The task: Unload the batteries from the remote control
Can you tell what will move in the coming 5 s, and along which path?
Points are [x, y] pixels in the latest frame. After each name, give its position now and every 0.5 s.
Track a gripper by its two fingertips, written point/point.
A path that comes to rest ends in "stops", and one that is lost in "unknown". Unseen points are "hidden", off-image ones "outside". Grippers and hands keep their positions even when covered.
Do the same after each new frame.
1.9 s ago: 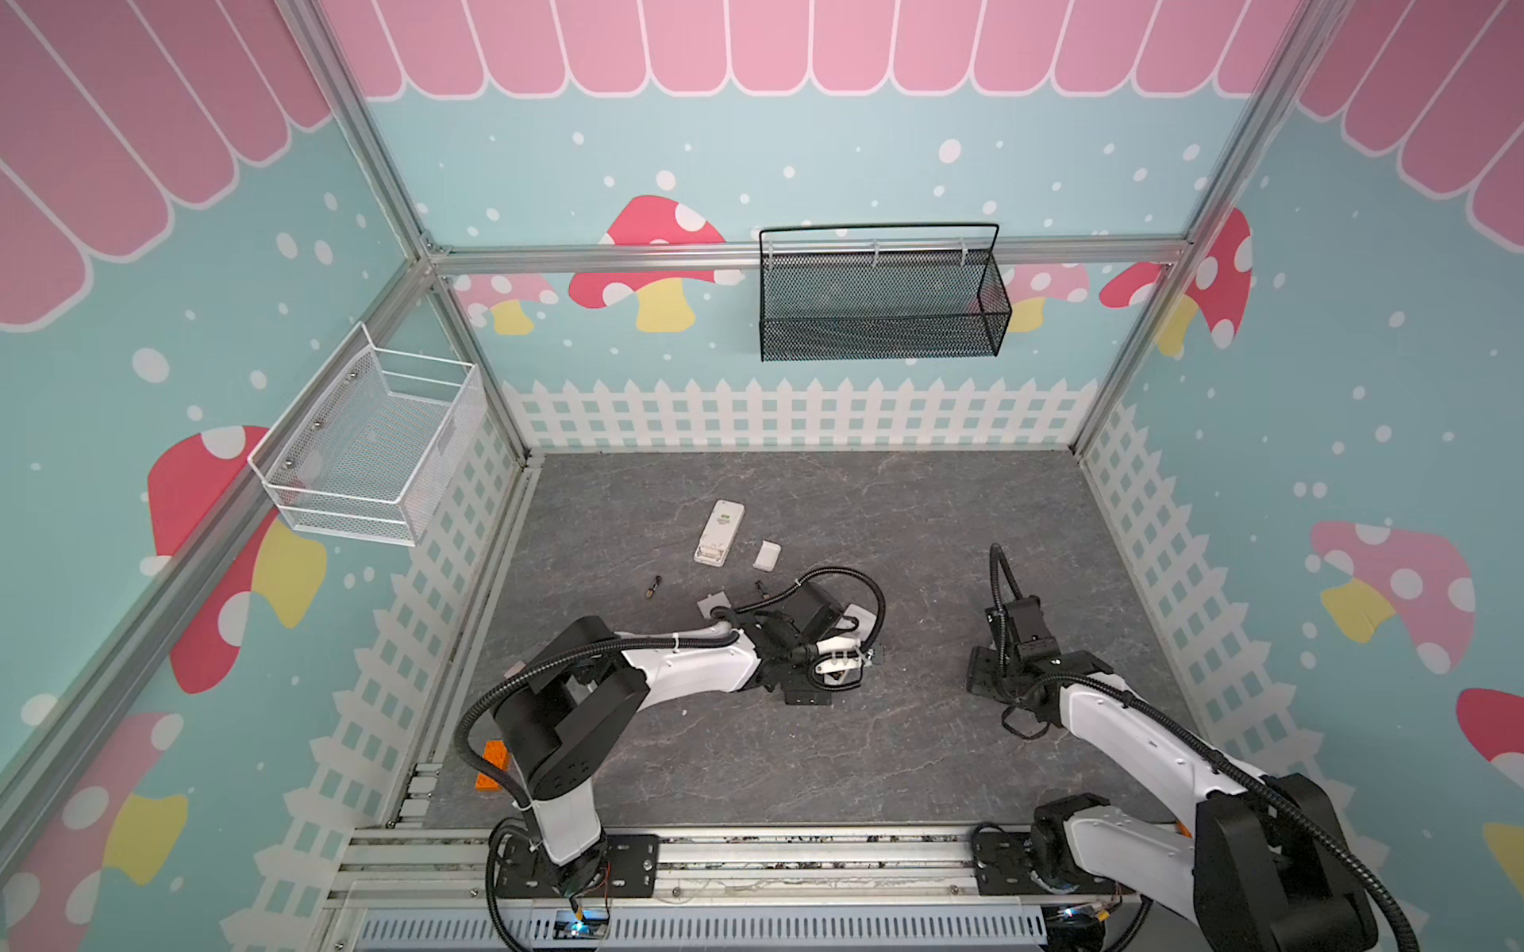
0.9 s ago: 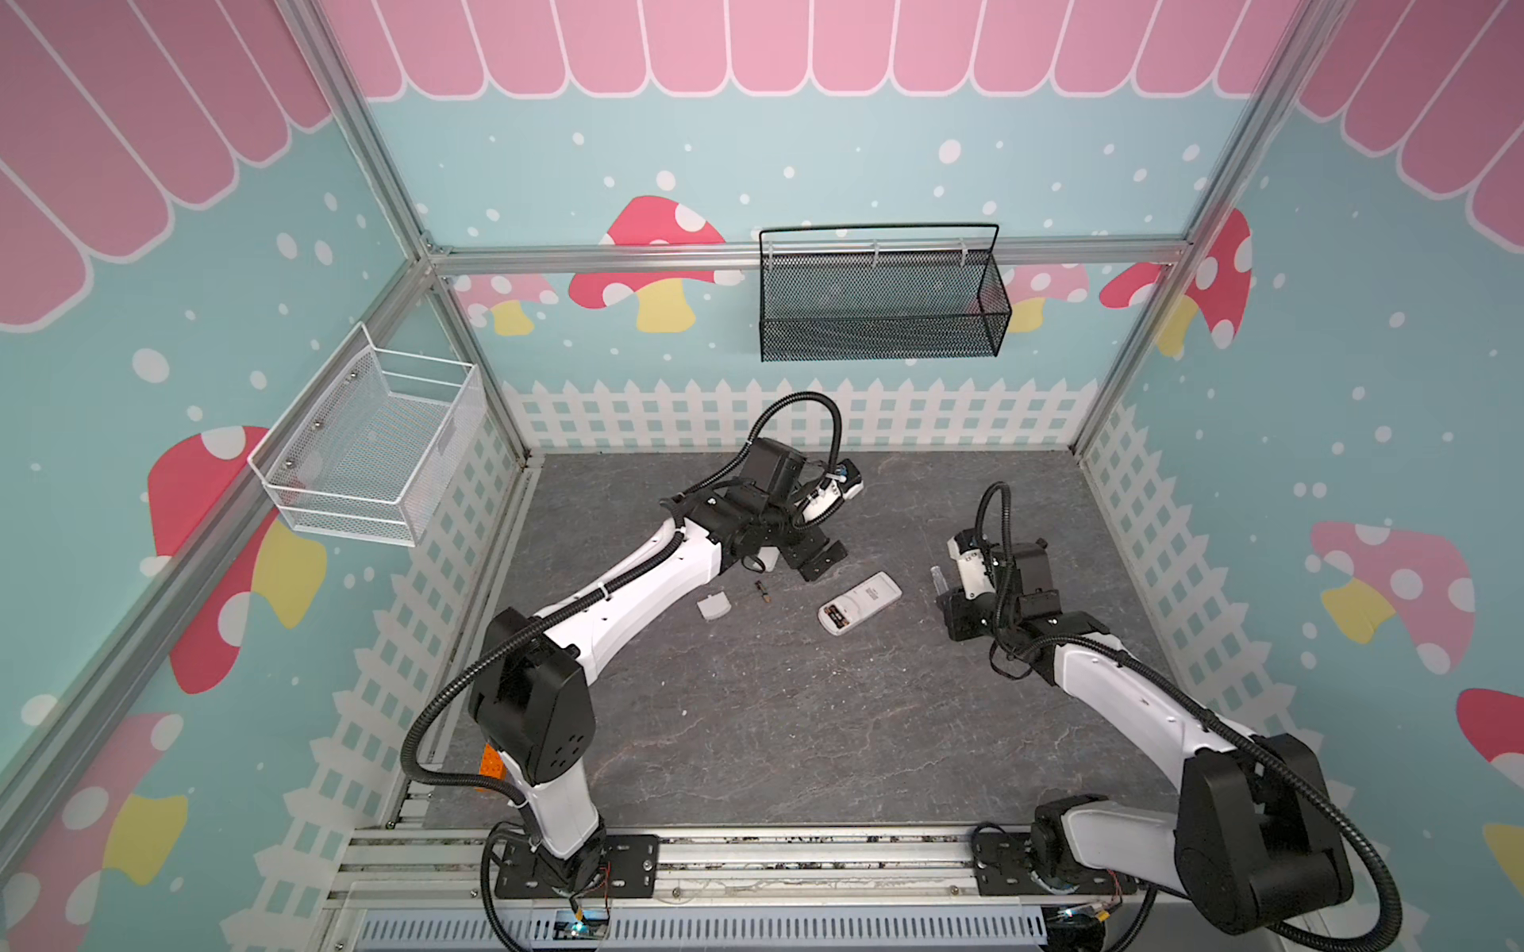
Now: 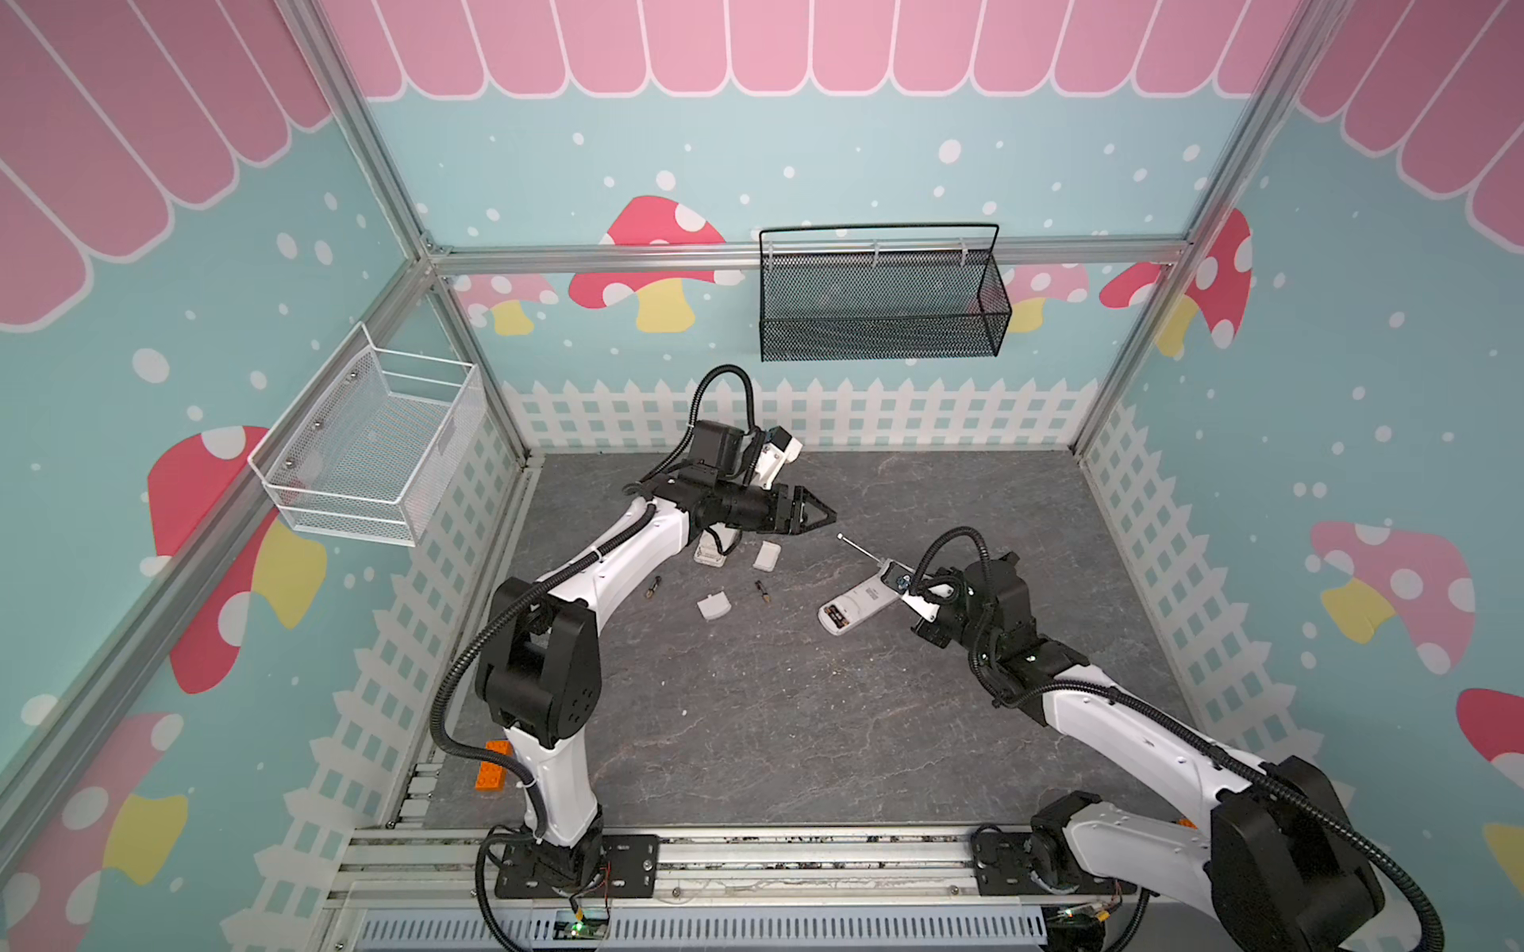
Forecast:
white remote control: [860, 602] [860, 602] [860, 602] [860, 602] [860, 602] [860, 602] [860, 602] [860, 602] [860, 602] [858, 606] [862, 644]
clear-handled screwdriver: [872, 557] [877, 560] [879, 562] [880, 545] [880, 522] [887, 523] [894, 527] [930, 543] [965, 560] [966, 573] [952, 607]
robot's left gripper: [807, 518]/[833, 517] [839, 541]/[853, 542] [855, 544]/[855, 544] [853, 522]/[854, 522] [841, 504]/[841, 503] [856, 508]/[857, 507] [850, 514]/[858, 510] [810, 553]/[849, 572] [821, 597]/[858, 628] [829, 609]/[850, 630] [823, 648]/[833, 673]
robot's right gripper: [905, 583]/[910, 575] [902, 581]/[907, 572] [899, 583]/[914, 562] [929, 571]/[992, 557] [896, 532]/[931, 535] [875, 515]/[883, 517] [876, 518]/[877, 518] [935, 530]/[942, 529] [960, 565]/[970, 561] [963, 580]/[972, 575] [950, 606]/[958, 598]

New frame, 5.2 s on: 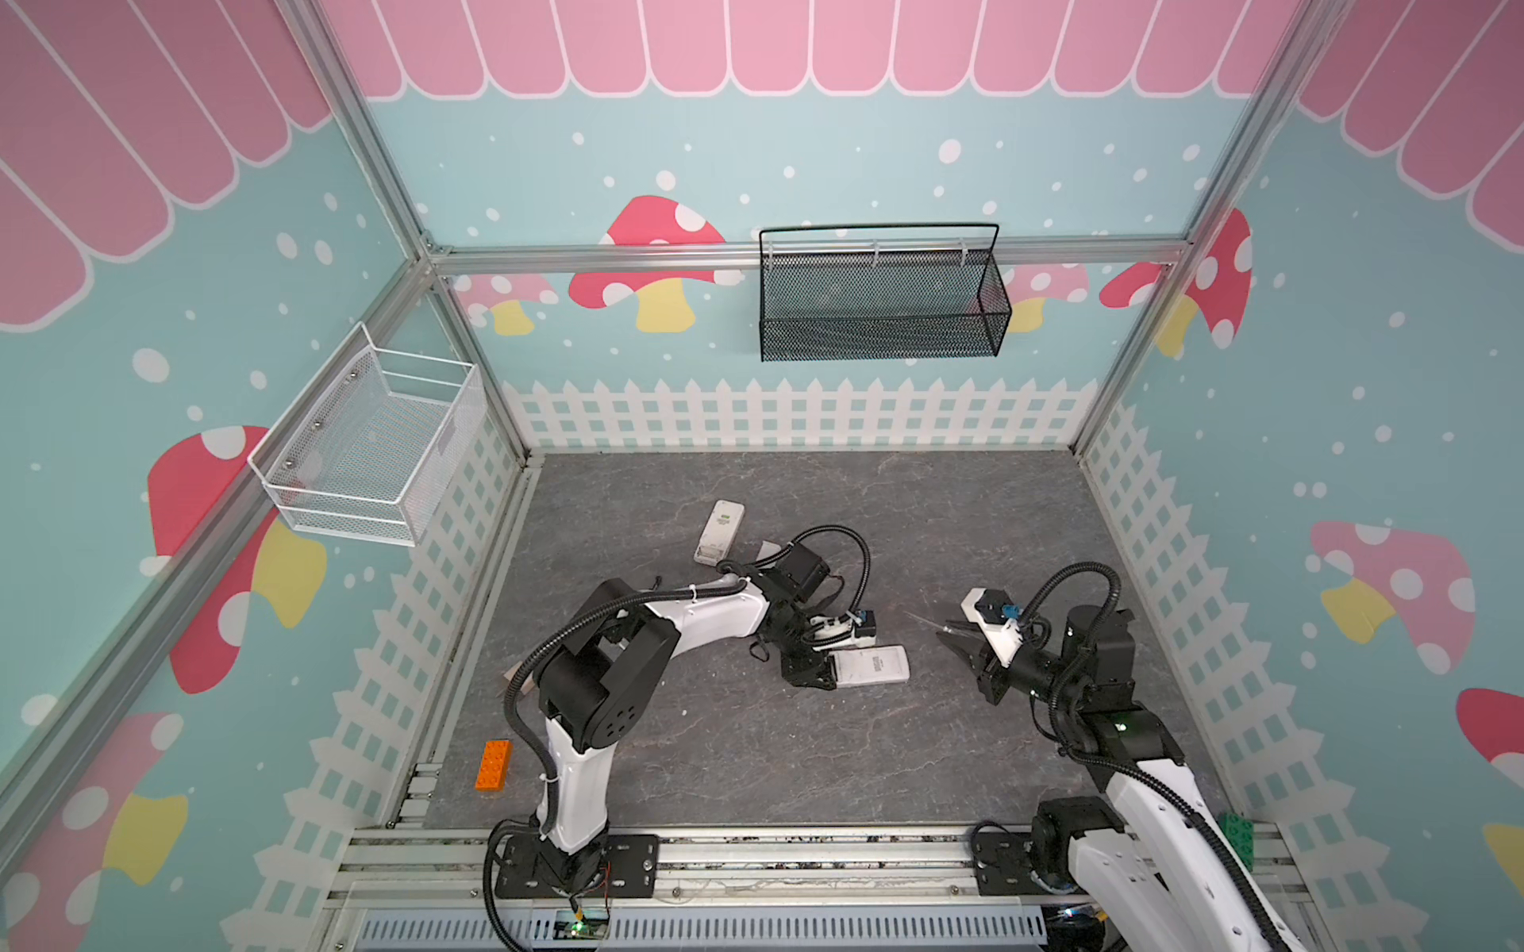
clear-handled screwdriver: [943, 628] [929, 660] [901, 663] [874, 659] [873, 663] [872, 666] [872, 668] [873, 673] stops
robot's right gripper: [939, 634]/[945, 624] [926, 664]/[931, 653] [896, 681]/[896, 669] [875, 675]/[875, 664] [873, 679]/[872, 667] [872, 679]/[872, 668] [872, 685]/[871, 674] [871, 686]/[869, 675] [868, 695]/[868, 683] [869, 688]/[870, 676] [873, 666]/[875, 654]

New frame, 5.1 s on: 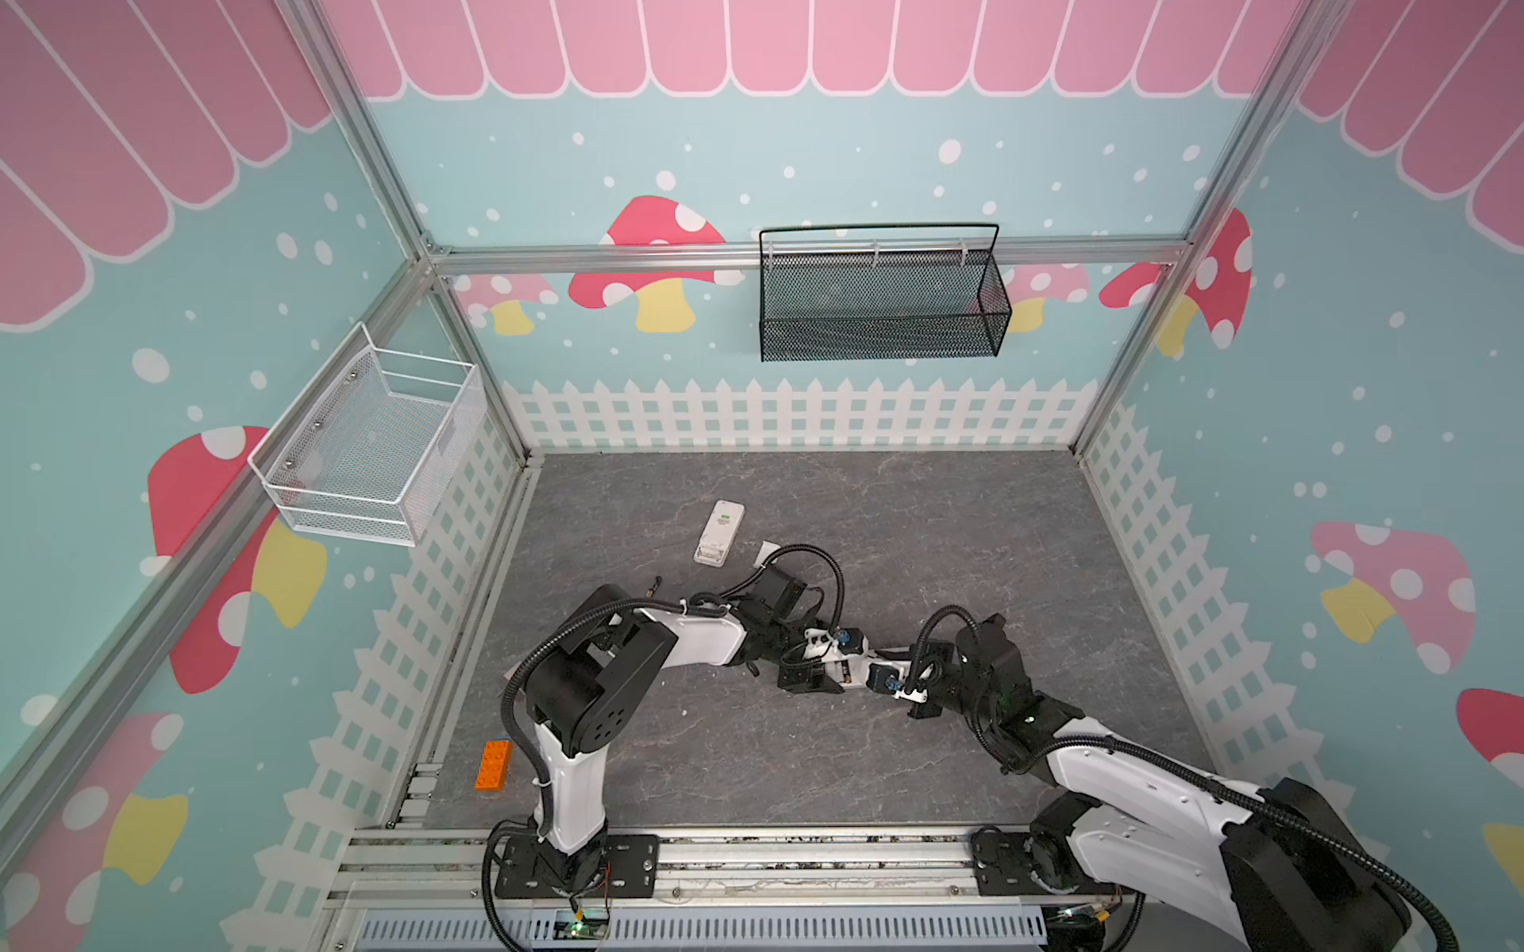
white remote control: [869, 669] [869, 669] [869, 669] [876, 666] [881, 662] [872, 599] [863, 549] [857, 546] [851, 543] [843, 580] [839, 617]
clear-handled screwdriver: [883, 676] [891, 674] [917, 664] [943, 614] [955, 614] [966, 611] [974, 611] [973, 620] [972, 629] [966, 641] [964, 639]
small black battery: [841, 669] [841, 669] [841, 669] hidden hidden hidden hidden hidden [910, 638] [922, 645] [926, 647]
robot's left gripper: [843, 657]/[840, 691] [838, 658]/[836, 699] [829, 654]/[829, 695] [848, 643]/[852, 691] [860, 653]/[867, 679] [867, 576]/[882, 575] [869, 568]/[872, 548] [860, 567]/[867, 548] [844, 543]/[866, 545] [822, 591]/[842, 607] [818, 615]/[834, 636]
robot's right gripper: [875, 664]/[877, 652] [888, 658]/[892, 647] [902, 647]/[909, 637] [936, 608]/[946, 603] [947, 613]/[957, 609] [959, 610]/[969, 607] [964, 610]/[975, 607] [964, 609]/[974, 606] [950, 631]/[960, 630] [948, 652]/[958, 652] [953, 654]/[963, 654]

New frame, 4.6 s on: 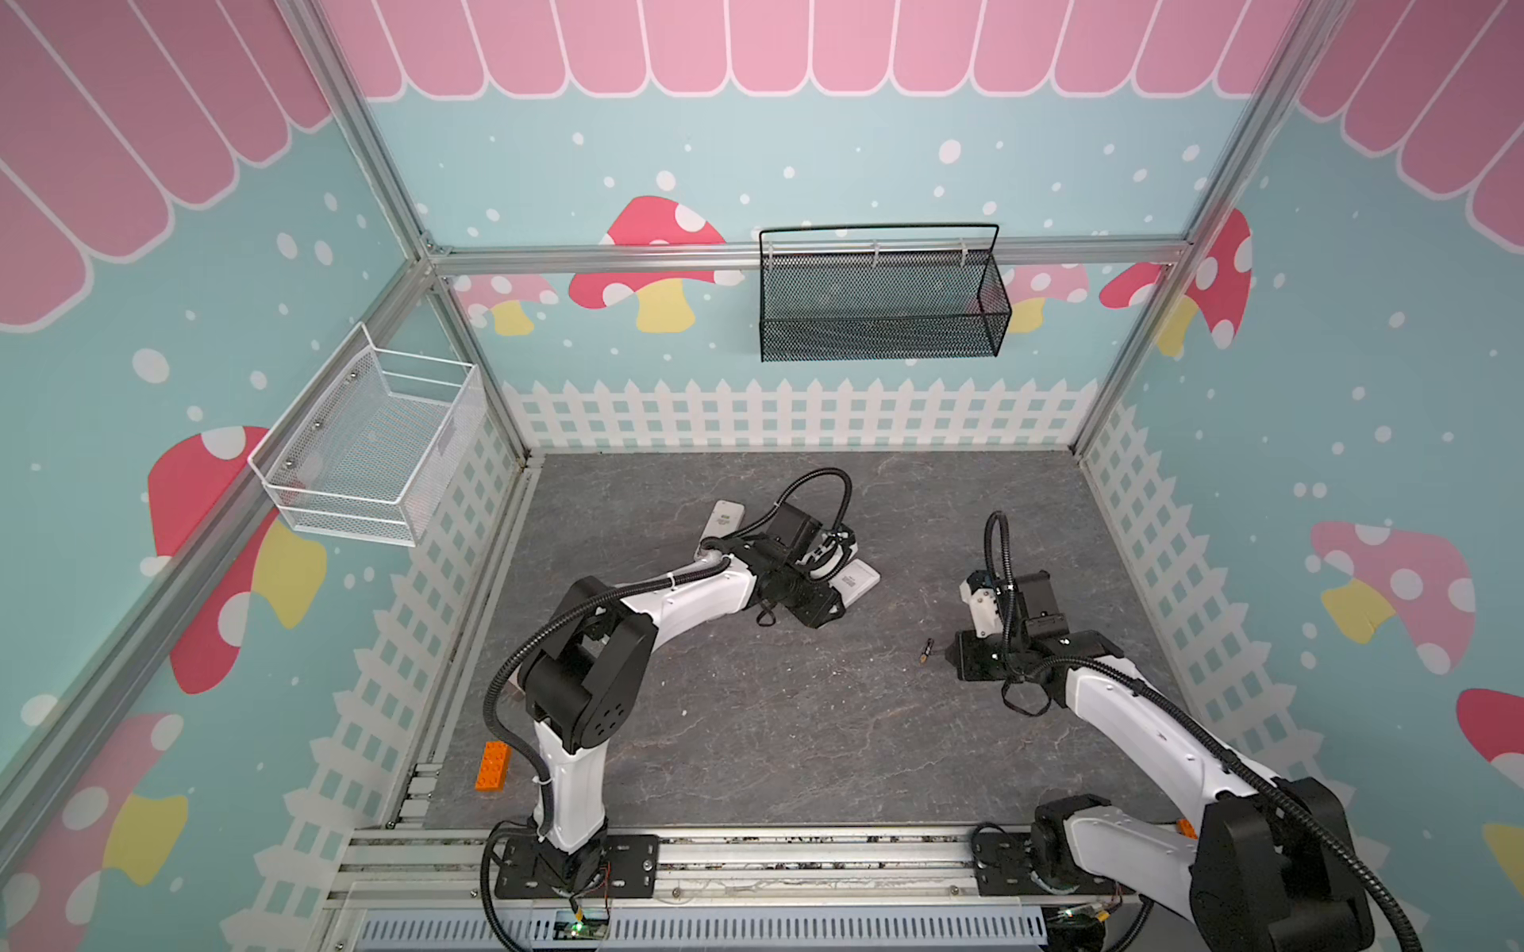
white remote control: [841, 593] [838, 624] [836, 634] [838, 638] [841, 645] [822, 650] stops
clear-handled screwdriver: [964, 645] [962, 637] [929, 621] [917, 621] [900, 624] [822, 619] [882, 614] [895, 652] stops
robot's left gripper: [820, 593]/[840, 610] [817, 621]/[831, 644] [814, 628]/[828, 660] [815, 641]/[834, 673] [803, 627]/[823, 660] [792, 619]/[778, 666] [822, 612]/[814, 657] [844, 633]/[837, 679] [847, 633]/[842, 677] [853, 632]/[848, 671] [852, 638]/[849, 665]
robot's right gripper: [948, 654]/[958, 654] [952, 640]/[962, 640] [921, 617]/[930, 617] [913, 624]/[921, 624] [890, 623]/[898, 623] [817, 621]/[824, 620] [876, 617]/[883, 616] [891, 652]/[898, 654] stops

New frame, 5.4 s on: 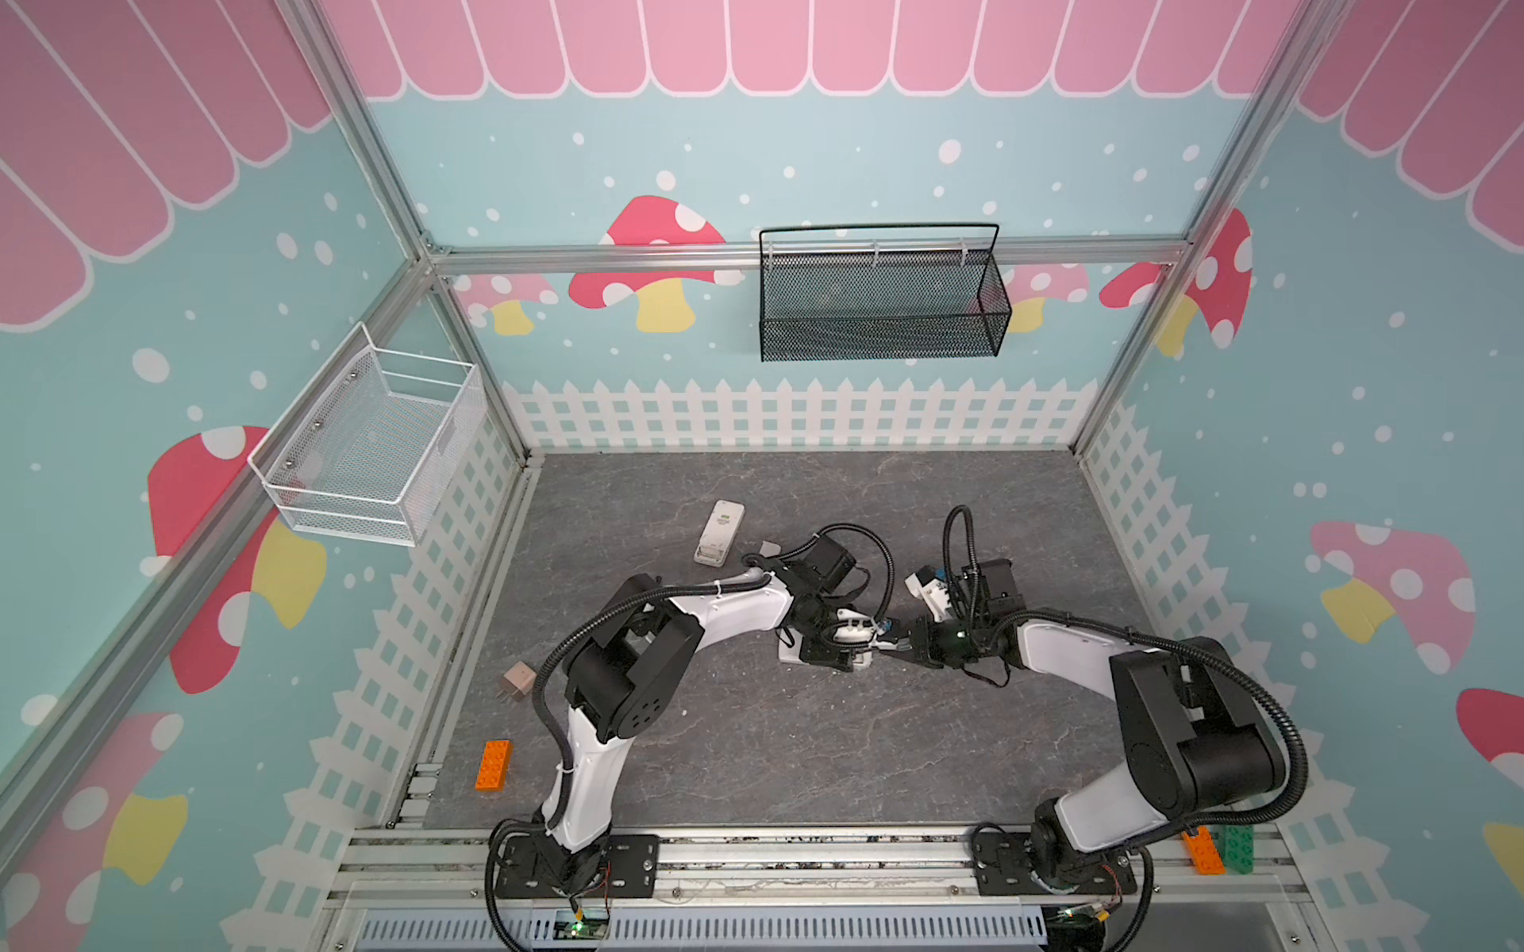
clear-handled screwdriver: [886, 647] [888, 640] [888, 640] [888, 640] [900, 624] [922, 610] [943, 600] [938, 581] [919, 573] [880, 594] [867, 621]
robot's left gripper: [853, 638]/[848, 665] [847, 630]/[842, 666] [855, 616]/[852, 646] [849, 626]/[848, 637] [843, 615]/[843, 619] [826, 607]/[826, 614] [812, 602]/[812, 622] [794, 520]/[816, 565] [747, 502]/[794, 534] [694, 508]/[747, 526] [610, 536]/[666, 538]
robot's right gripper: [881, 648]/[887, 650] [880, 638]/[886, 640] [881, 639]/[887, 641] [881, 639]/[887, 640] [899, 626]/[905, 627] [922, 614]/[929, 615] [942, 603]/[950, 604] [936, 585]/[943, 587] [922, 572]/[931, 575] [919, 569]/[933, 572] [946, 522]/[1000, 519]

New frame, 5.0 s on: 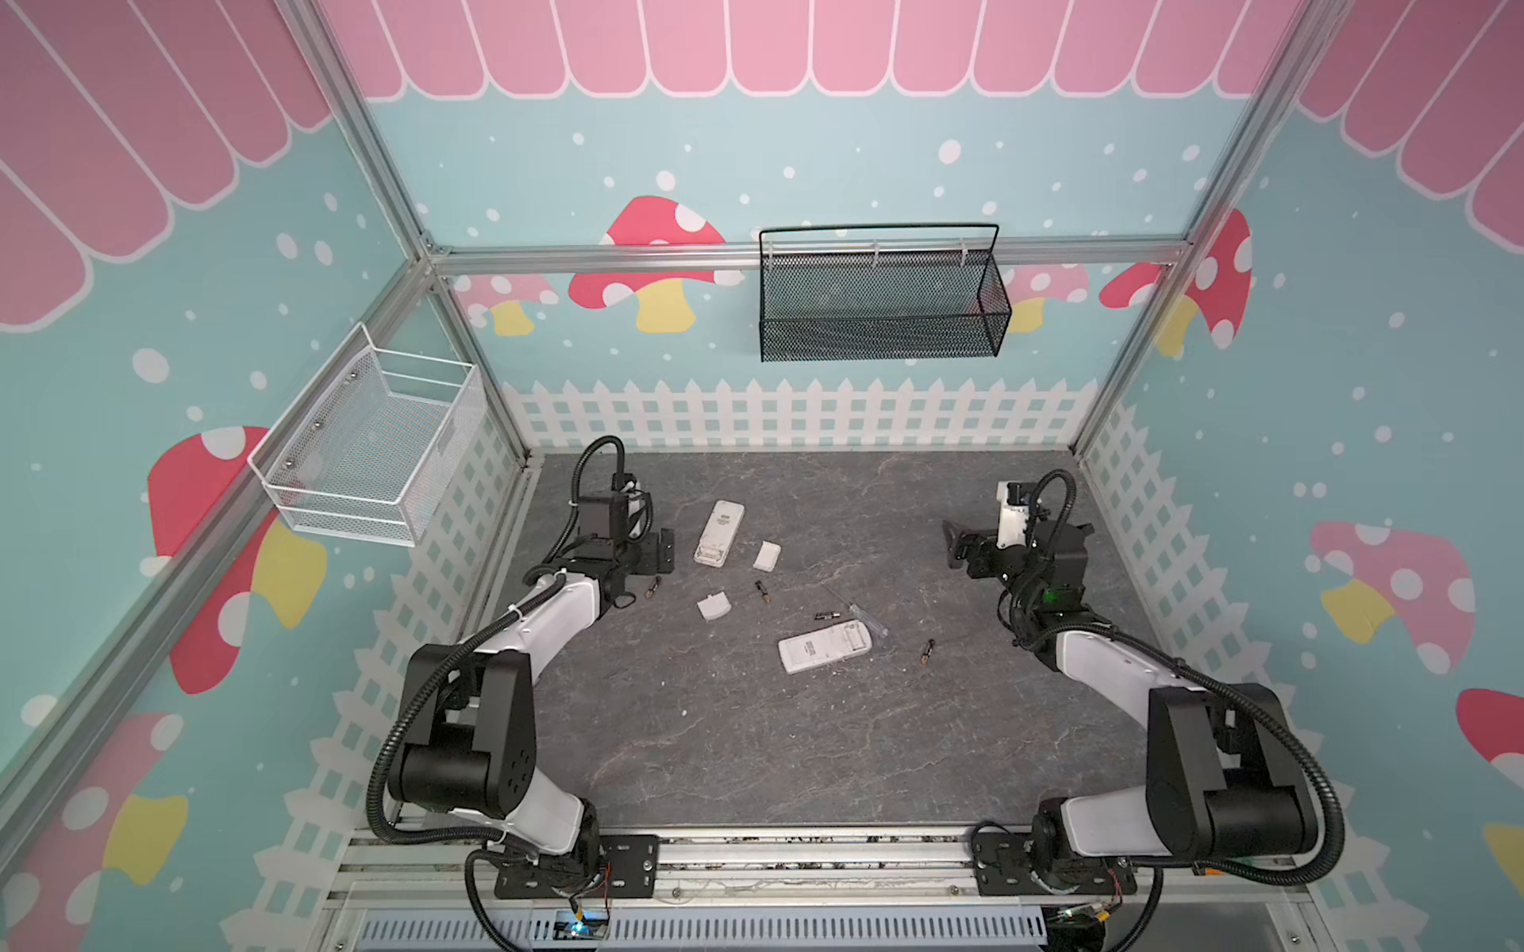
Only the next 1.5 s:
robot's left gripper: [610, 536]/[666, 538] [608, 565]/[663, 569] stops
robot's right gripper: [946, 522]/[1000, 519] [980, 566]/[1041, 561] [987, 587]/[1047, 584] [992, 575]/[1057, 576]

